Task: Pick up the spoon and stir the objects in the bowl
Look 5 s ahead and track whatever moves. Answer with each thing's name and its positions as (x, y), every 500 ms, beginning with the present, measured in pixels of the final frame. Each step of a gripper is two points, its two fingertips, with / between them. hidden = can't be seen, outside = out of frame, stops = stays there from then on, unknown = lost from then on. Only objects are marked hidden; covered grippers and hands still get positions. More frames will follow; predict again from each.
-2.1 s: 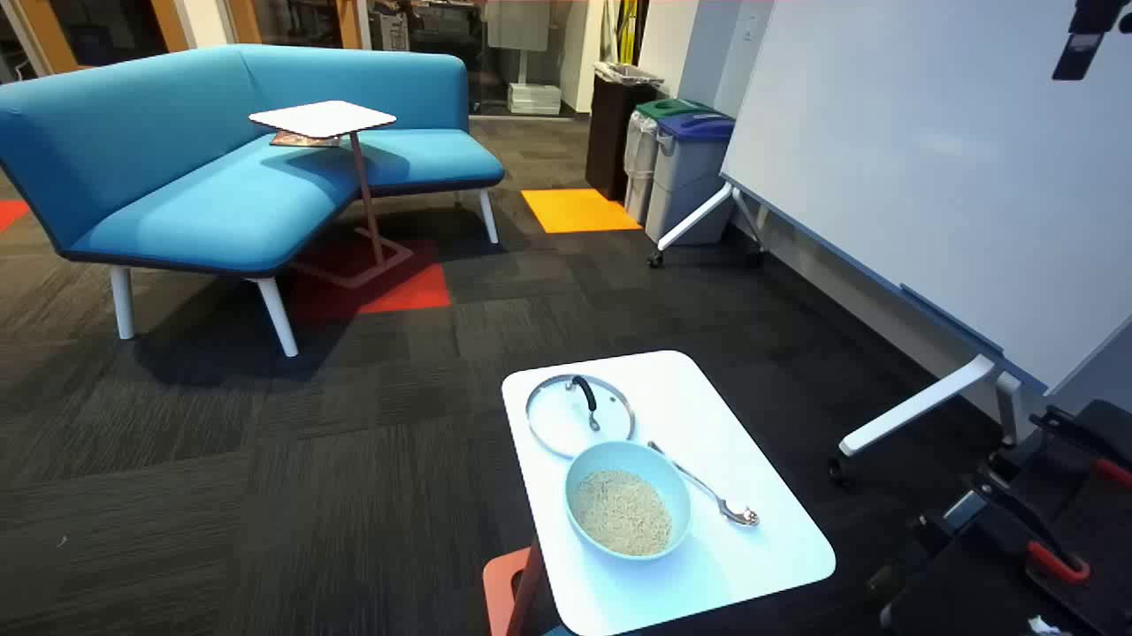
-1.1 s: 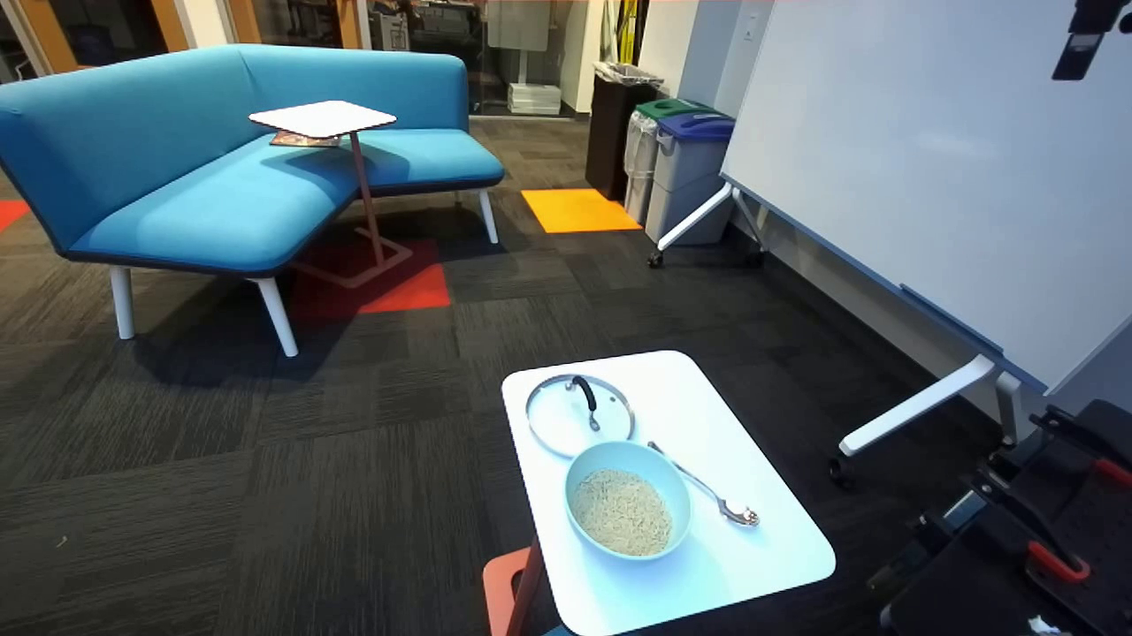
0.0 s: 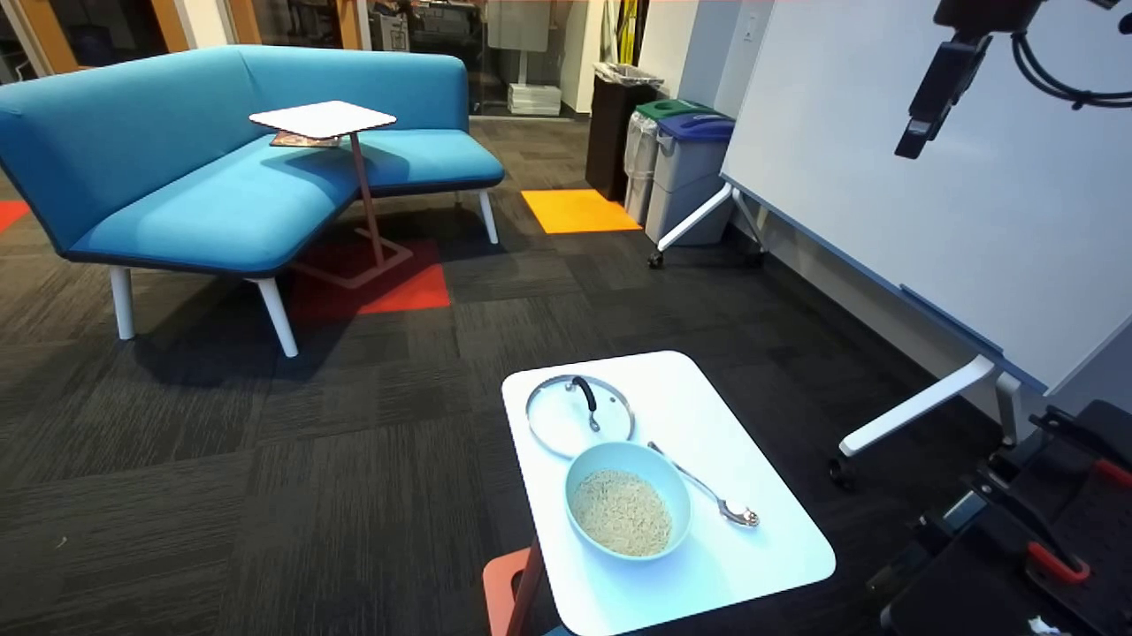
gripper: (924, 137)/(908, 154) (895, 165)/(876, 183) (883, 177)/(864, 196) (844, 232)/(821, 249) (802, 288)/(778, 303) (768, 346)/(745, 363) (770, 347)/(744, 363) (754, 378)/(718, 400) (751, 399)/(714, 422) (736, 416)/(699, 439) (725, 440)/(690, 466)

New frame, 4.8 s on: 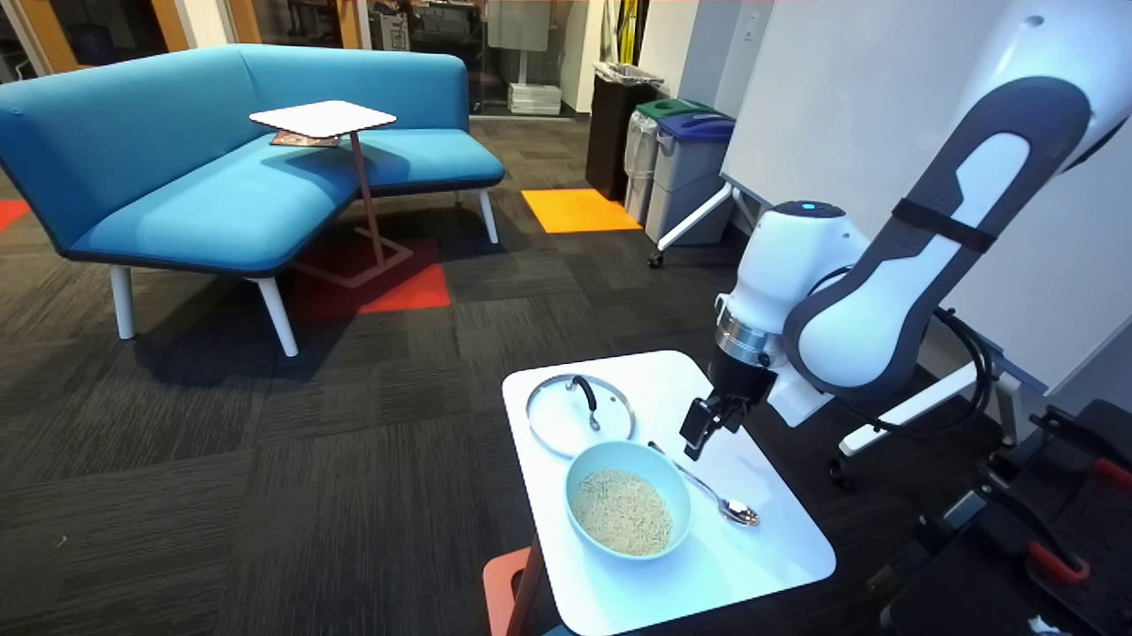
metal spoon: (706, 486) (706, 486) (706, 486) (707, 483) (707, 469) (702, 434) (692, 411) (670, 418) (646, 437) (631, 449) (624, 462)
gripper: (729, 429)/(693, 454) (722, 449)/(687, 477) (711, 464)/(682, 491) (697, 471)/(686, 481) (691, 462)/(687, 465) (691, 418)/(688, 422) (682, 392)/(681, 397) (652, 411)/(653, 417) (630, 432)/(634, 438) (604, 442)/(607, 448) (610, 464)/(613, 469)

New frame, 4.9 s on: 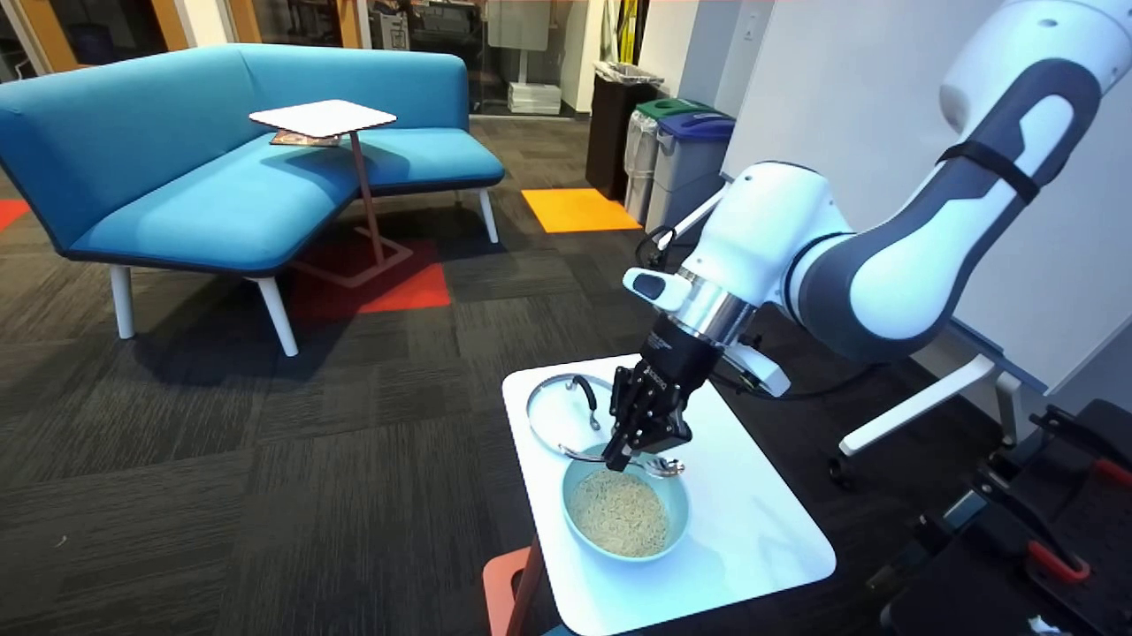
metal spoon: (624, 461) (620, 470) (615, 483) (607, 502) stops
gripper: (608, 460)/(611, 465) (611, 478)/(615, 483) (601, 476)/(606, 481) (580, 458)/(603, 484) (582, 428)/(612, 471) (602, 391)/(605, 423) (602, 378)/(596, 404) (592, 376)/(556, 379) (604, 380)/(547, 363) (621, 404)/(551, 379) (625, 420)/(552, 395)

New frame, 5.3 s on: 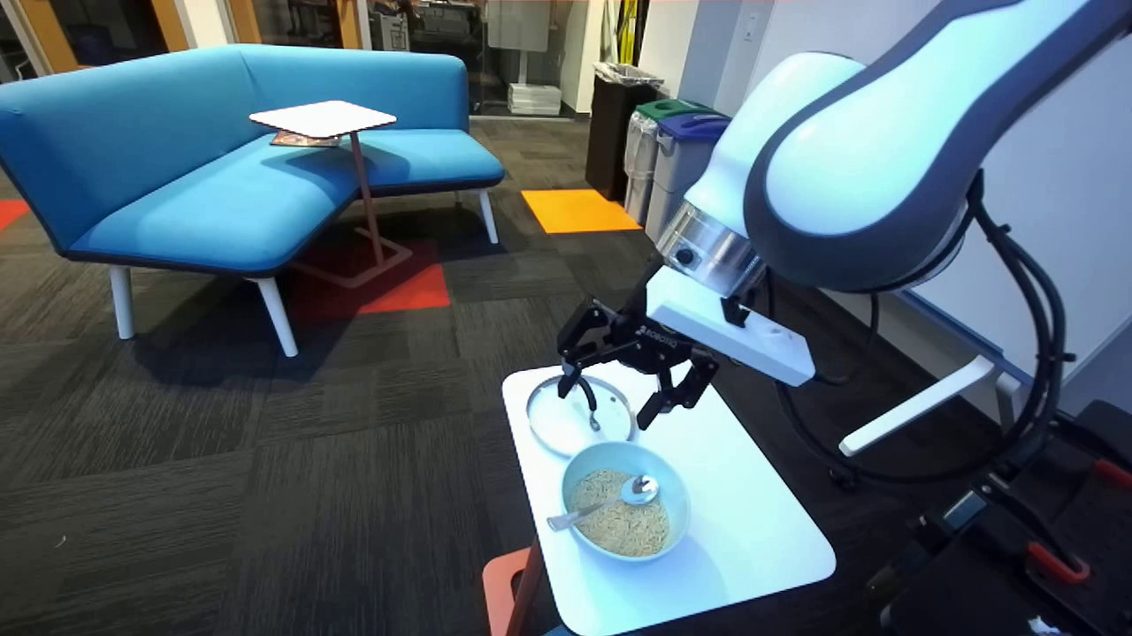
metal spoon: (607, 502) (607, 502) (607, 502) (607, 502) (607, 502) (607, 502) (607, 502) (607, 502) (607, 503) (604, 504) (591, 485)
gripper: (636, 423)/(563, 394) (670, 460)/(593, 424) (680, 473)/(597, 435) (649, 518)/(570, 459) (626, 536)/(562, 470) (608, 549)/(550, 482) (594, 547)/(543, 483) (587, 556)/(540, 492) (574, 557)/(543, 511) (557, 543)/(548, 529) (540, 534)/(530, 519)

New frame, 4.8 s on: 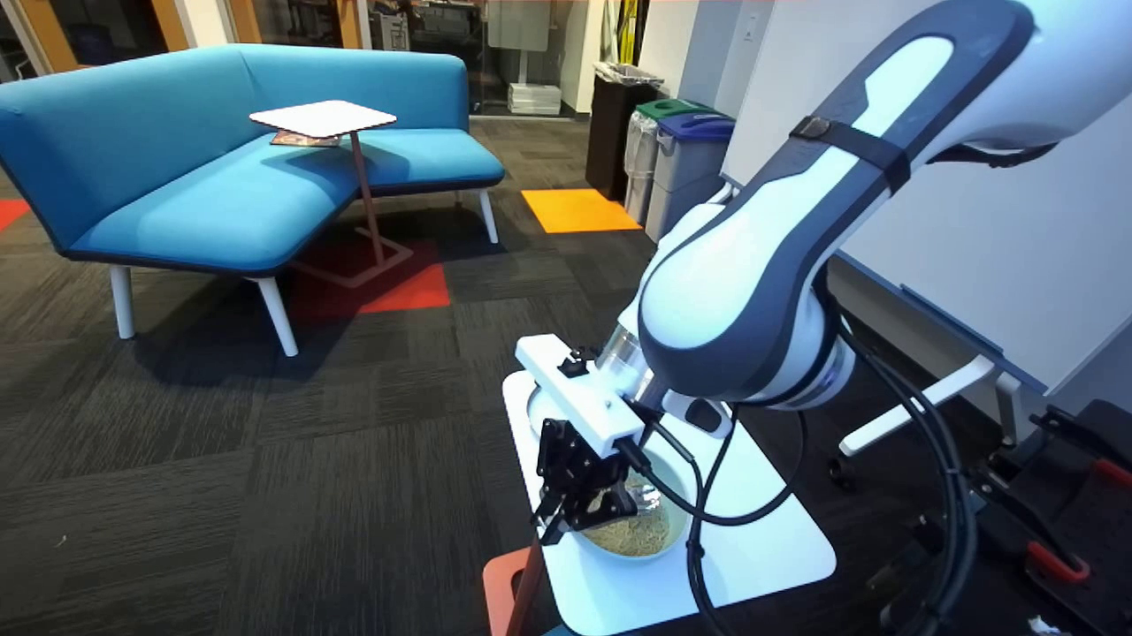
metal spoon: (601, 505) (579, 454) (582, 396) (611, 474) (611, 490) (603, 492) (600, 506) (596, 520) (586, 510) (581, 485) (588, 478)
gripper: (548, 541)/(540, 527) (524, 485)/(515, 470) (547, 397)/(537, 382) (597, 488)/(584, 471) (592, 512)/(579, 495) (585, 488)/(572, 473) (590, 498)/(577, 484) (580, 512)/(566, 497) (557, 518)/(544, 503) (556, 488)/(545, 473) (570, 487)/(559, 472)

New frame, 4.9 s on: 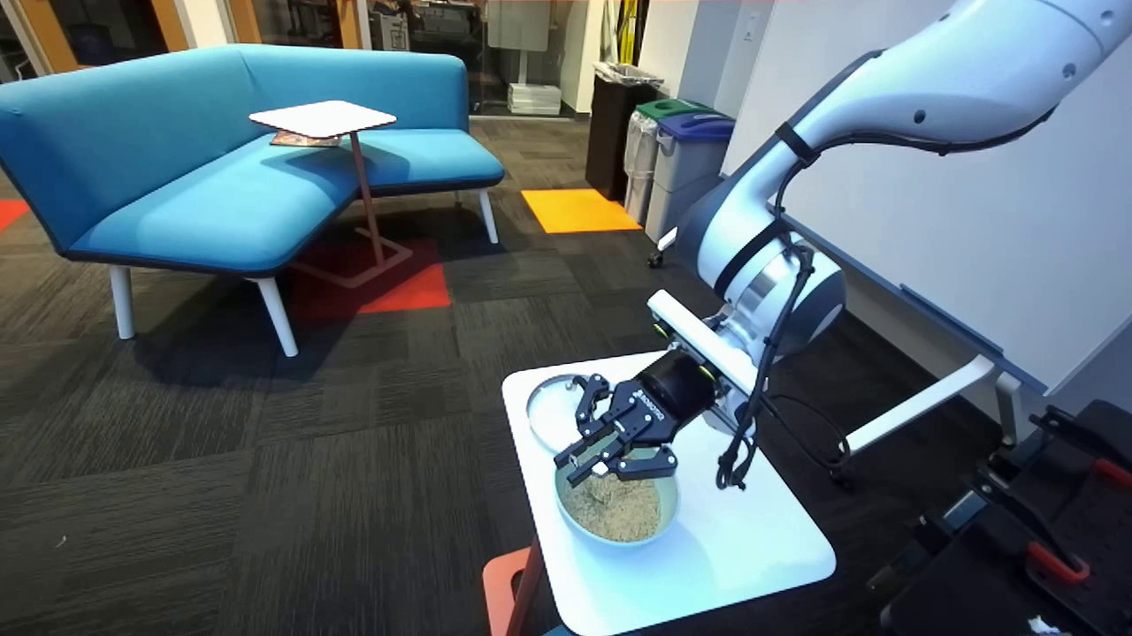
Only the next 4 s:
metal spoon: (585, 475) (602, 493) (603, 491) (603, 486) (605, 480) (604, 482) (598, 498) (594, 504) (589, 510)
gripper: (567, 482)/(556, 468) (582, 515)/(569, 500) (583, 499)/(570, 484) (584, 490)/(572, 475) (582, 497)/(568, 481) (587, 487)/(576, 471) (595, 527)/(566, 490) (629, 515)/(573, 447) (684, 487)/(619, 419)

